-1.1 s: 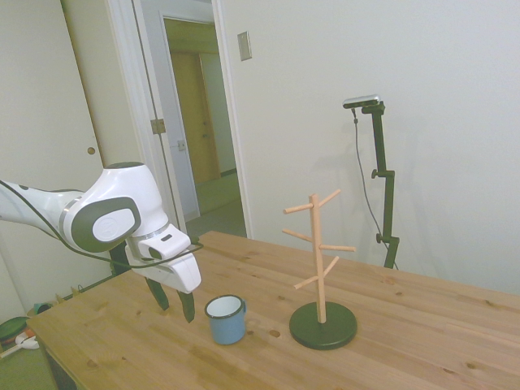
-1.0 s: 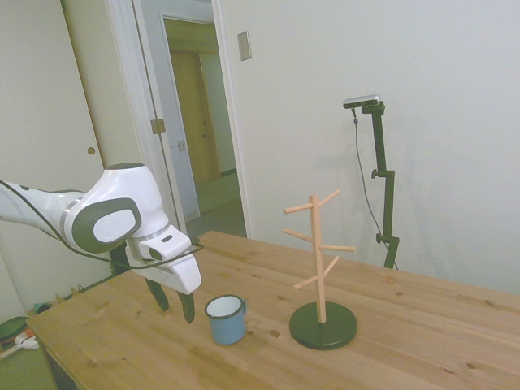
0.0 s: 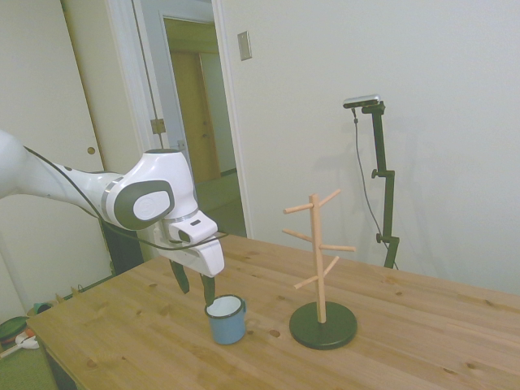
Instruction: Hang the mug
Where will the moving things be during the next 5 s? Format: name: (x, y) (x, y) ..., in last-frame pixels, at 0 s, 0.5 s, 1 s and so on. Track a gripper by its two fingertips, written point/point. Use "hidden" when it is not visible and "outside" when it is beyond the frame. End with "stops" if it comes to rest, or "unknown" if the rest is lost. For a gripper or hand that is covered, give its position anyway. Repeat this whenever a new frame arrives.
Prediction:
blue enamel mug: (226, 319) (226, 319) (226, 319) (227, 320) (228, 320) (228, 315) (229, 298) (239, 275) (250, 253) (260, 242) (267, 238)
gripper: (210, 300)/(189, 289) (223, 310)/(202, 298) (224, 317)/(203, 304) (224, 315)/(209, 305) (220, 310)/(215, 307) (217, 304)/(217, 304) (219, 287)/(219, 287) (229, 263)/(229, 263) (240, 244)/(240, 244) (249, 234)/(249, 234) (255, 229)/(255, 229)

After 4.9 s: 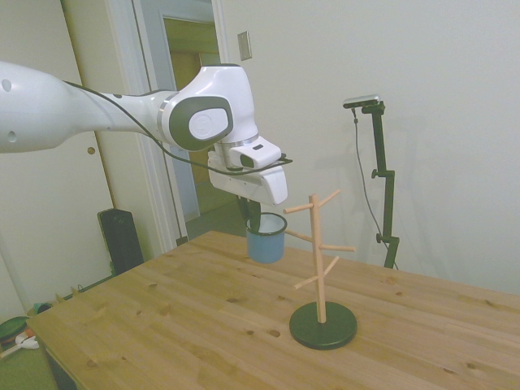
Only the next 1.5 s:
blue enamel mug: (266, 238) (271, 238) (277, 244) (285, 254)
gripper: (254, 230)/(254, 230) (260, 229)/(260, 229) (266, 234)/(266, 234) (270, 235)/(266, 233)

